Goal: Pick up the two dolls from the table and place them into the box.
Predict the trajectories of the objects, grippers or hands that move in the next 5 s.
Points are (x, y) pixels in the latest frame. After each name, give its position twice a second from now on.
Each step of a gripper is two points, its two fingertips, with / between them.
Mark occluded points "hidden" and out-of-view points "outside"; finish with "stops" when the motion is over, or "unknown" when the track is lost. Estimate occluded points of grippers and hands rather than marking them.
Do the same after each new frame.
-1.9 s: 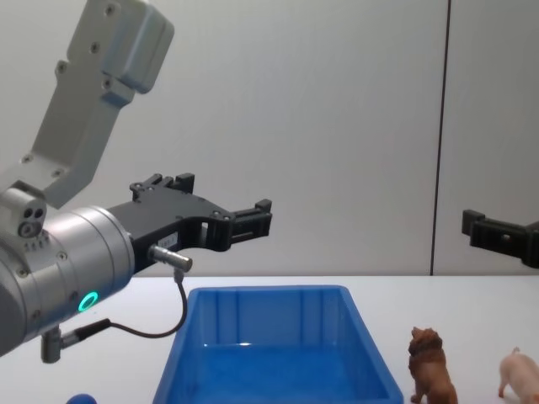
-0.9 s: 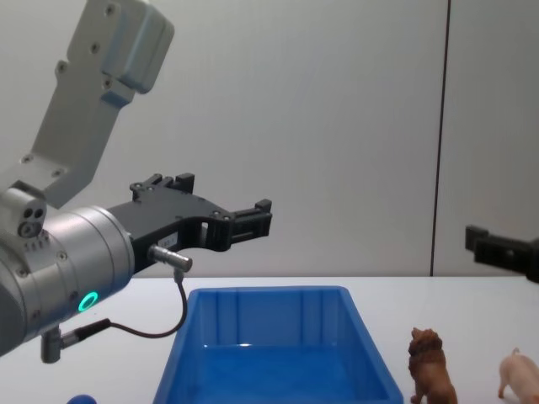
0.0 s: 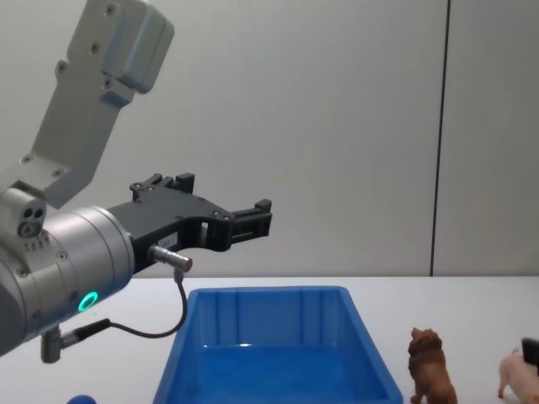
pink toy pig: (523, 378) (523, 378) (521, 367) (520, 356) (491, 285) (410, 227) (273, 358) (237, 366) stops
right gripper: (526, 350)/(537, 325) (520, 402)/(537, 376) (518, 389)/(537, 368) (515, 376)/(537, 359) (482, 303)/(520, 291) (400, 244)/(441, 233) (297, 246)/(338, 231) (286, 262)/(344, 234) (344, 287)/(403, 258) (388, 325)/(448, 294) (406, 371)/(467, 339)

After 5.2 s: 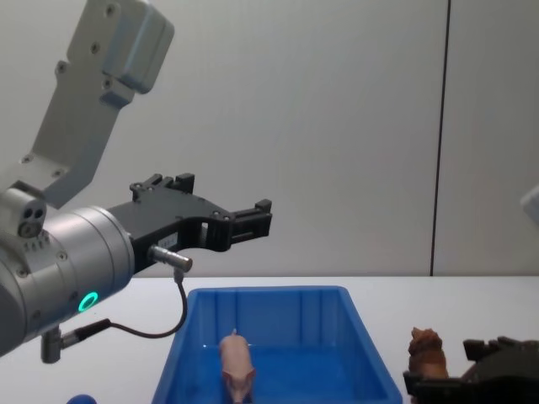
brown toy lion: (431, 371) (426, 371) (422, 348) (410, 279) (356, 225) (305, 321) (294, 380) stops
left gripper: (187, 181)/(265, 208) (187, 181)/(265, 208) (187, 181)/(265, 208) (187, 181)/(265, 208) (187, 181)/(265, 208) (187, 181)/(265, 208) (187, 181)/(265, 208) (187, 181)/(265, 208) (178, 187)/(257, 214) (135, 212)/(216, 241) (75, 275)/(163, 301)
right gripper: (408, 382)/(469, 350) (408, 399)/(450, 378) (418, 375)/(453, 361) (406, 301)/(442, 291) (351, 231)/(386, 220) (294, 250)/(331, 234) (283, 274)/(338, 249) (346, 257)/(403, 230) (398, 242)/(456, 214) (415, 236)/(473, 208) (419, 235)/(477, 206)

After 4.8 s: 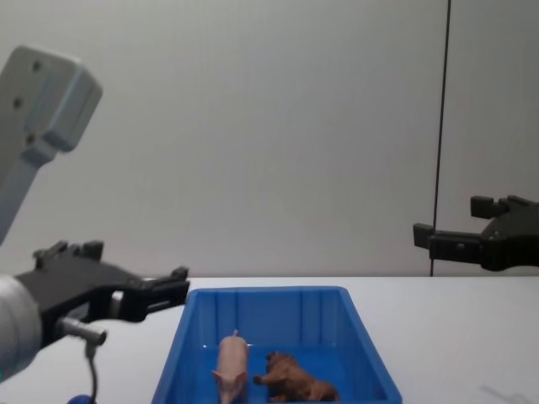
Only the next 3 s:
blue round-headed toy: (81, 402) (81, 402) (81, 402) (81, 402) (77, 394) (103, 355) (175, 275)
left gripper: (96, 248)/(182, 275) (44, 316)/(136, 340) (27, 374)/(117, 398) (41, 399)/(114, 402) (49, 393)/(106, 402) (81, 351)/(129, 368) (153, 267)/(201, 288)

